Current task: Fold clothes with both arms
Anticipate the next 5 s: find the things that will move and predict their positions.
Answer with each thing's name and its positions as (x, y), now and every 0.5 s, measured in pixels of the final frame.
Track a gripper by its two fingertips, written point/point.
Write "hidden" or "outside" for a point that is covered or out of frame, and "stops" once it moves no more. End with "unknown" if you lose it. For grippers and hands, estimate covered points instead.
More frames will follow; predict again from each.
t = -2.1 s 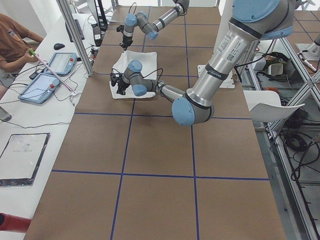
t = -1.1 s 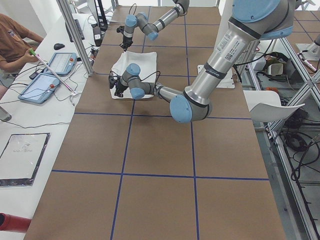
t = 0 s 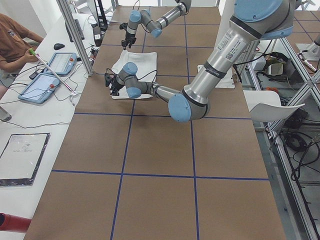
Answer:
white garment: (134, 74) (134, 74) (134, 74) (134, 74) (142, 71) (150, 68) (157, 64) (163, 63) (168, 63) stops
robot's left gripper: (112, 95)/(111, 90) (111, 94)/(111, 89) (111, 95)/(111, 90) (112, 95)/(111, 90) (112, 95)/(111, 90) (112, 93)/(112, 88) (120, 84)/(120, 79) (138, 83)/(137, 74) (157, 86)/(155, 78) (164, 87)/(161, 80) (165, 88)/(163, 81)
robot's right gripper: (126, 50)/(130, 48) (141, 51)/(147, 49) (151, 54)/(156, 52) (152, 55)/(157, 53) (155, 54)/(155, 54) (164, 52)/(164, 52) (186, 51)/(186, 51) (201, 52)/(201, 52) (204, 52)/(205, 52) stops

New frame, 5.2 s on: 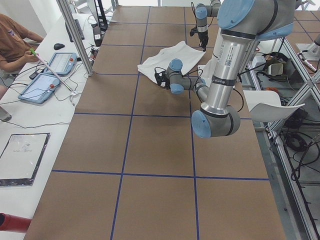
white garment: (170, 62) (170, 62) (170, 62) (170, 63) (169, 64) (162, 68) (154, 73) (149, 75) stops
robot's left gripper: (165, 88)/(163, 82) (165, 88)/(163, 84) (165, 88)/(163, 85) (164, 86)/(164, 86) (158, 87)/(158, 87) (142, 87)/(142, 87) (121, 88)/(121, 88) (114, 89)/(114, 88) (118, 86)/(117, 80) (121, 86)/(121, 79) (122, 88)/(122, 81)
robot's right gripper: (205, 51)/(205, 51) (205, 51)/(205, 51) (205, 51)/(205, 51) (205, 51)/(205, 51) (205, 51)/(205, 51) (201, 52)/(204, 48) (191, 51)/(197, 47) (179, 53)/(185, 49) (176, 58)/(180, 54) (175, 62)/(177, 56) (176, 66)/(175, 59)

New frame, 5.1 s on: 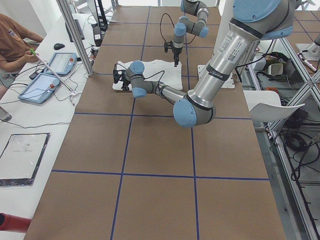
robot's right gripper: (176, 67)/(175, 59) (177, 68)/(176, 60) (178, 61)/(176, 53) (180, 59)/(180, 51) (176, 63)/(181, 58) (172, 64)/(180, 62) (172, 65)/(180, 63) (172, 67)/(180, 65) (173, 67)/(179, 66) (176, 67)/(176, 67) (176, 65)/(176, 64)

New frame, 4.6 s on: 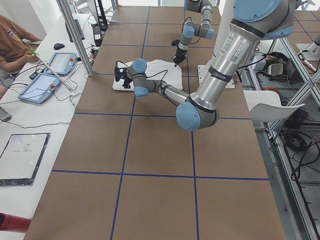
white garment: (149, 75) (150, 75) (151, 74) (151, 74) (151, 74) (151, 74) (151, 74) (151, 74) (152, 74) (152, 74) (156, 73)
robot's left gripper: (123, 86)/(123, 79) (125, 85)/(124, 78) (143, 85)/(142, 78) (170, 85)/(167, 78) (180, 87)/(177, 81) (182, 88)/(179, 83) (183, 89)/(180, 84) (185, 89)/(182, 85) (185, 87)/(183, 85) (184, 83)/(184, 83) (190, 71)/(190, 70)
robot's right gripper: (176, 67)/(176, 66) (176, 64)/(177, 64) (177, 63)/(178, 63) (177, 63)/(178, 63) (178, 63)/(178, 63) (178, 63)/(178, 63) (178, 63)/(178, 63) (178, 63)/(178, 63) (178, 63)/(178, 63) (178, 63)/(179, 63) (184, 57)/(185, 57)

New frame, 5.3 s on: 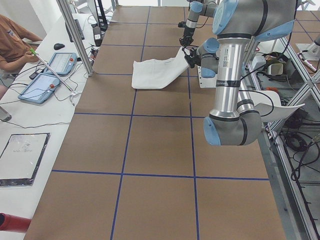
white garment: (160, 71) (156, 72) (153, 73) (150, 73) (147, 73) stops
robot's left gripper: (192, 61)/(191, 60) (176, 59)/(176, 59) (155, 66)/(155, 66) (144, 73)/(144, 72) (136, 77)/(136, 77) (129, 82)/(129, 80) (123, 88)/(121, 81) (123, 97)/(123, 90) (120, 120)/(124, 112) (116, 138)/(122, 129) (115, 153)/(123, 142)
robot's right gripper: (183, 51)/(183, 51) (168, 49)/(169, 49) (153, 52)/(154, 52) (144, 58)/(145, 57) (139, 60)/(139, 60) (132, 59)/(136, 58) (125, 48)/(132, 44) (127, 34)/(132, 30) (137, 17)/(139, 13) (148, 6)/(148, 2) (152, 2)/outside

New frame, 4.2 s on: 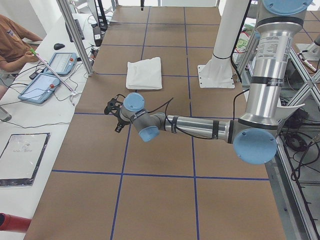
robot's left gripper: (118, 130)/(123, 122) (117, 145)/(124, 135) (116, 155)/(126, 141) (125, 160)/(133, 144) (126, 161)/(134, 145) (125, 156)/(133, 140) (126, 154)/(135, 138) (126, 149)/(135, 134) (126, 146)/(135, 131) (126, 143)/(136, 128) (126, 141)/(136, 126)
robot's right gripper: (143, 11)/(144, 7) (150, 3)/outside (152, 2)/outside (154, 3)/outside stops

